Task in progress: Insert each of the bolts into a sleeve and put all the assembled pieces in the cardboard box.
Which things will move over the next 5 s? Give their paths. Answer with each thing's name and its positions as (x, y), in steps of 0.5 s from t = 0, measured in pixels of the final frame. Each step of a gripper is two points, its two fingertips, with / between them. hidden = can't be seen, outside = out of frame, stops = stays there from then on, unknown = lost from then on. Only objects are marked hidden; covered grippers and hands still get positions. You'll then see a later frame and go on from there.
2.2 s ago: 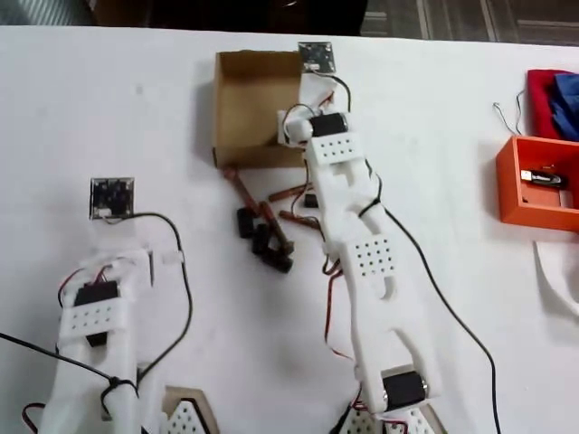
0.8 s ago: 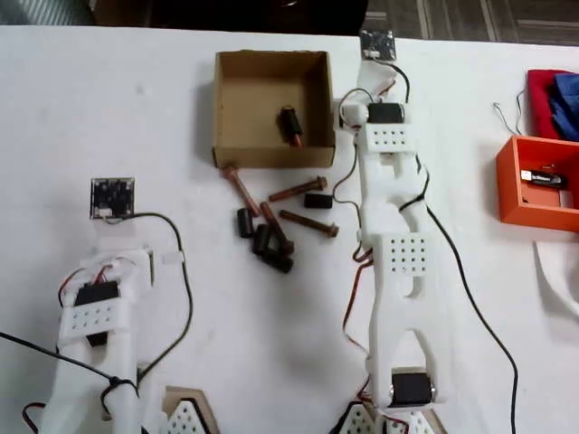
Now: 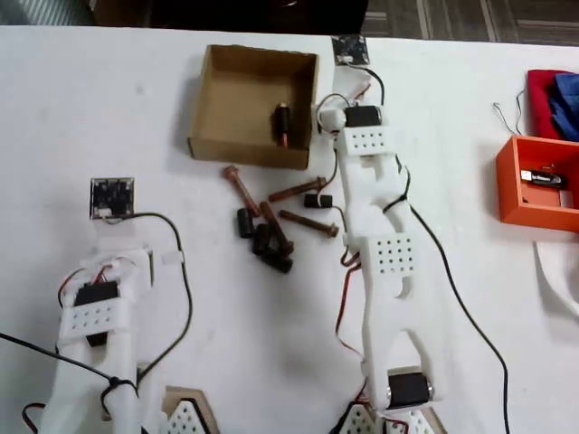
assembled bolt and sleeve: (282, 125) (282, 125) (282, 125) (284, 123) (300, 121) hidden hidden (306, 125) stops
right gripper: (321, 124)/(341, 122) (316, 108)/(338, 106) (295, 129)/(322, 125) (296, 130)/(322, 127) (303, 128)/(325, 125) (304, 130)/(326, 126) (306, 131)/(327, 127) (313, 110)/(336, 107) (301, 148)/(324, 140) (272, 234)/(293, 218) (270, 266)/(288, 244)

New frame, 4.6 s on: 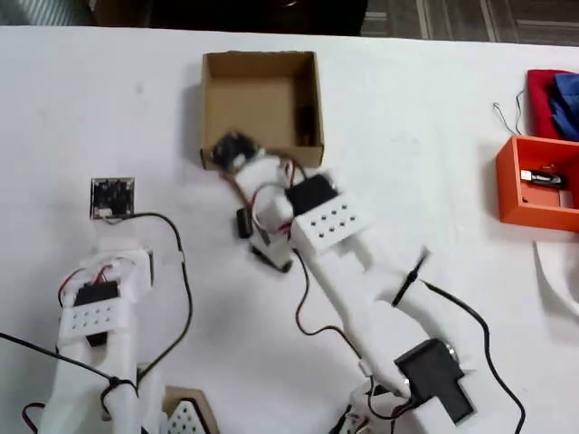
right gripper: (266, 251)/(287, 233) (271, 269)/(288, 247) (268, 280)/(280, 252) (276, 277)/(293, 253) (285, 273)/(306, 253) (277, 273)/(295, 252) (270, 273)/(284, 251) (268, 272)/(279, 251) (270, 270)/(278, 253) (302, 253)/(314, 241) (335, 236)/(349, 228)

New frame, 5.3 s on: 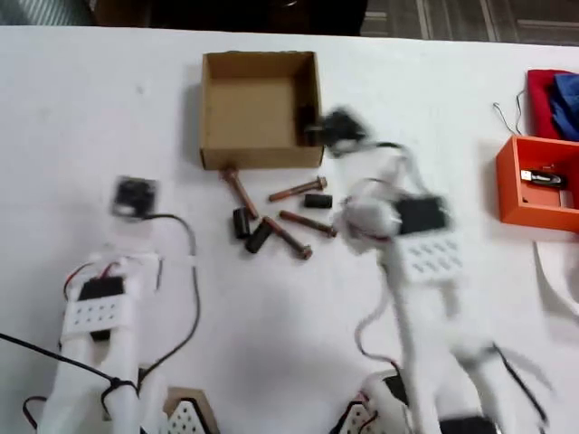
black sleeve: hidden hidden (475, 224) (505, 230) (511, 231) stops
copper-coloured bolt: (288, 238) (288, 238) (288, 238) (288, 238) (288, 238) (288, 238) hidden hidden (300, 252) hidden (297, 249)
left gripper: (122, 272)/(137, 275) (193, 244)/(205, 261) (264, 215)/(273, 247) (288, 215)/(290, 247) (301, 220)/(298, 252) (303, 225)/(298, 256) (310, 224)/(306, 253) (327, 225)/(324, 254) (319, 241)/(316, 270) (309, 241)/(306, 271) (309, 248)/(307, 267)
right gripper: (355, 226)/(371, 221) (409, 226)/(427, 227) (464, 225)/(484, 233) (495, 228)/(513, 239) (501, 229)/(519, 241) stops

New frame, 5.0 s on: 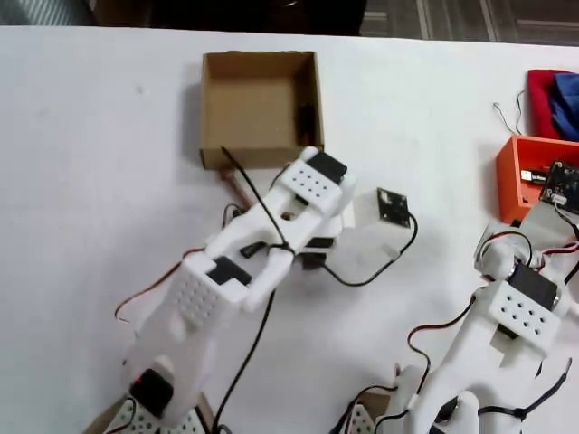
black sleeve: (511, 231) (511, 231) (492, 228) (461, 222) (430, 216) (371, 191) (313, 167) (303, 156) (296, 154) stops
copper-coloured bolt: (297, 249) hidden hidden hidden hidden hidden (193, 102) (237, 108) (255, 90) (275, 104) (278, 110)
left gripper: (309, 248)/(307, 267) (310, 245)/(307, 257) (282, 222)/(282, 231) (235, 186)/(240, 195) (188, 150)/(197, 159) (180, 122)/(194, 127) (172, 93)/(191, 94) (213, 89)/(237, 89) (228, 71)/(256, 72) (250, 84)/(276, 85) (254, 89)/(279, 90)
right gripper: (501, 229)/(519, 241) (501, 229)/(519, 241) (482, 226)/(501, 235) (449, 221)/(470, 225) (417, 216)/(440, 216) (358, 192)/(382, 189) (299, 168)/(325, 161) (288, 156)/(315, 150) (280, 155)/(308, 149) stops

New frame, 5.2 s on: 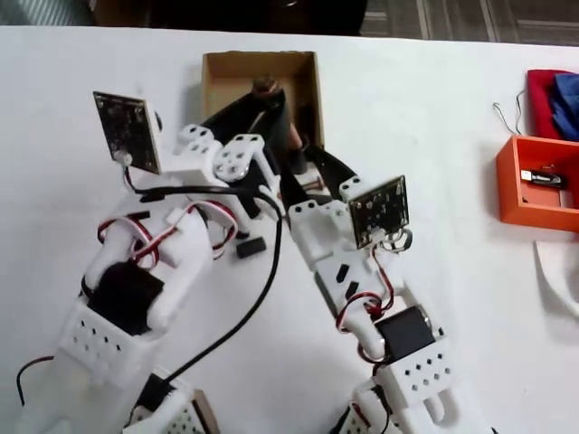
black sleeve: (297, 156) (298, 156) (299, 157) (301, 158) hidden hidden hidden (287, 169) (310, 102) hidden hidden
copper-coloured bolt: (280, 112) (283, 113) (296, 124) (305, 138) (301, 142) hidden hidden (289, 169) (310, 100) (307, 89) (295, 97)
left gripper: (256, 91)/(280, 92) (261, 92)/(285, 93) (281, 104)/(305, 111) (295, 116)/(319, 128) (288, 121)/(314, 135) (278, 118)/(310, 136) (269, 115)/(307, 136) (172, 74)/(218, 84) (101, 203)/(147, 205) (97, 249)/(133, 250) (104, 262)/(131, 266)
right gripper: (282, 157)/(309, 149) (283, 157)/(310, 149) (285, 158)/(312, 150) (286, 160)/(313, 149) (283, 161)/(310, 150) (279, 165)/(305, 154) (276, 168)/(301, 157) (275, 170)/(300, 160) (297, 104)/(323, 97) (294, 95)/(318, 88) (284, 103)/(305, 98)

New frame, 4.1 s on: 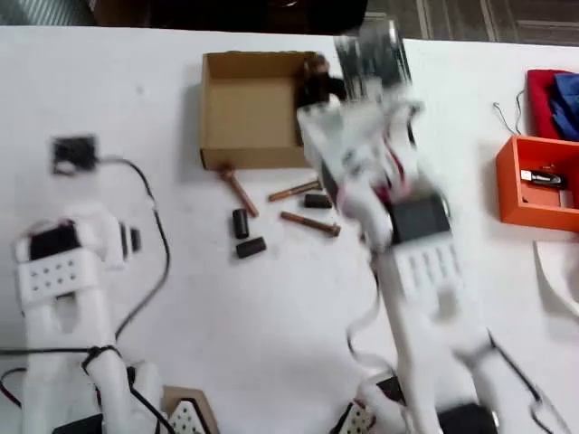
black sleeve: (316, 85) hidden hidden hidden hidden hidden hidden (289, 123) stops
copper-coloured bolt: (316, 83) (304, 91) (293, 98) (286, 106) (285, 114) (285, 121) (285, 122) (290, 125) stops
left gripper: (90, 238)/(136, 238) (98, 251)/(133, 253) (106, 265)/(130, 269) (110, 273)/(128, 278) (110, 273)/(128, 278) (110, 273)/(128, 278) (110, 273)/(128, 278) (110, 273)/(128, 278) (110, 273)/(128, 278) (110, 273)/(128, 278) (88, 273)/(106, 273)
right gripper: (302, 88)/(328, 80) (292, 96)/(316, 90) (282, 105)/(303, 100) (276, 113)/(295, 109) (276, 120)/(295, 116) (276, 127)/(296, 122) (275, 128)/(299, 122) (286, 107)/(311, 103) (299, 99)/(325, 95) (305, 153)/(333, 147) (278, 222)/(295, 203)

